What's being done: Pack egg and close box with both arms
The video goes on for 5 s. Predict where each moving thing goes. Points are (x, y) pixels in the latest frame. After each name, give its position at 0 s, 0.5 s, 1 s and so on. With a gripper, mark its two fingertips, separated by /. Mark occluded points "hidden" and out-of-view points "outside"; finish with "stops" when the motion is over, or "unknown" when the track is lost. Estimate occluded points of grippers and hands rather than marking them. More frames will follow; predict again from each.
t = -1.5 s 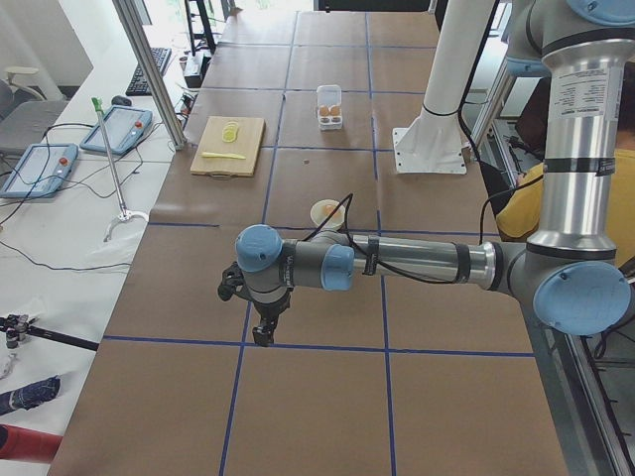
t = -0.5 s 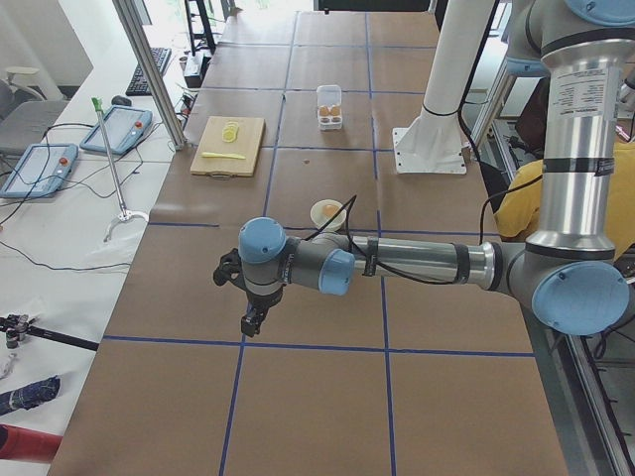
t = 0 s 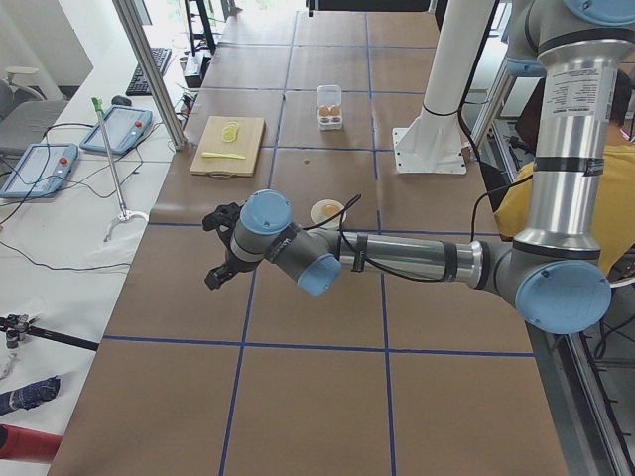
robot's left gripper: (220, 288)/(250, 269) (219, 255)/(249, 239) (256, 228)/(278, 208) (294, 207)/(305, 184) (311, 207)/(314, 191) (317, 215)/(319, 201) (322, 216)/(325, 201) (322, 216)/(327, 202) (323, 218)/(328, 204) (326, 220)/(331, 207) (327, 222)/(332, 209)

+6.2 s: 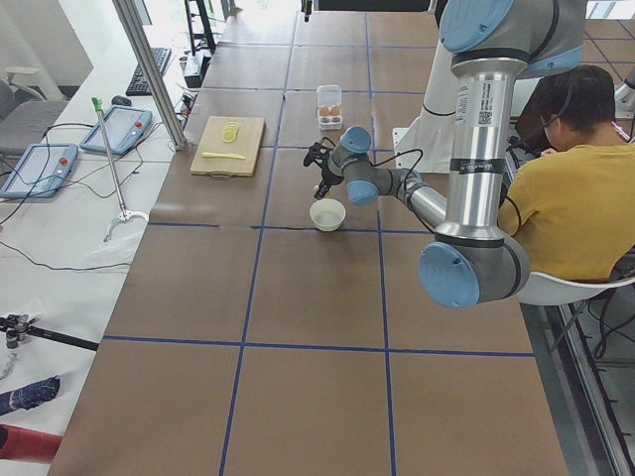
brown egg: (319, 190) (318, 158) (317, 126) (318, 110) (321, 110) (327, 112) hidden hidden hidden hidden (336, 117)
robot's left gripper: (316, 198)/(322, 189) (305, 143)/(312, 135) (312, 119)/(321, 112) (317, 110)/(326, 106) (322, 109)/(331, 106) (326, 111)/(335, 108) (326, 113)/(338, 109) (322, 112)/(340, 104) (308, 111)/(327, 104) (276, 134)/(296, 125) (236, 176)/(259, 166)

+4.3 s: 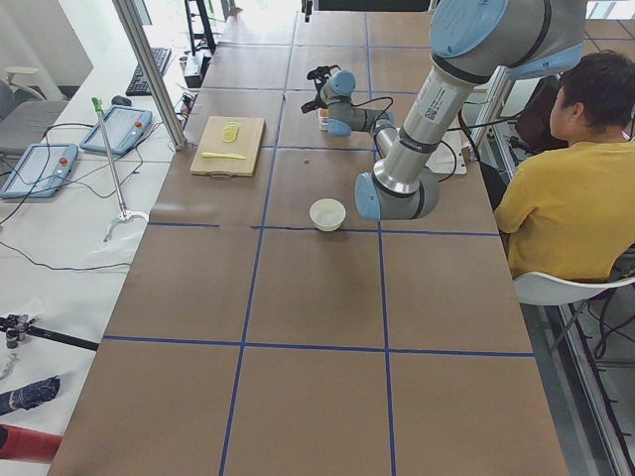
robot's left gripper: (293, 120)/(312, 112) (253, 152)/(275, 144) (223, 209)/(247, 196) (211, 282)/(235, 261) (244, 356)/(261, 322) (268, 363)/(279, 326) (267, 361)/(278, 324) (264, 359)/(276, 322) (260, 355)/(273, 319) stops
robot's right gripper: (307, 24)/(304, 15) (309, 24)/(306, 15) (311, 26)/(308, 17) (311, 26)/(308, 17) (310, 26)/(307, 17) (309, 25)/(306, 16) (309, 32)/(307, 24) (320, 60)/(319, 58) (325, 91)/(325, 91) (327, 107)/(327, 107) (319, 98)/(319, 98)

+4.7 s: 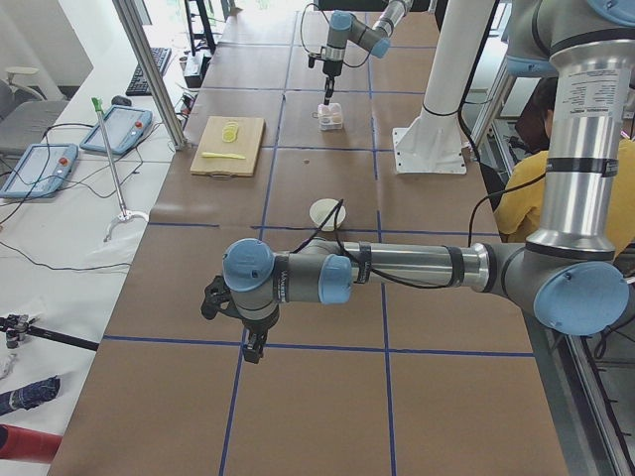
robot's right gripper: (326, 106)/(326, 106) (316, 91)/(316, 91) (310, 57)/(310, 57) (315, 29)/(314, 22) (320, 18)/(319, 8) (323, 17)/(322, 8) stops

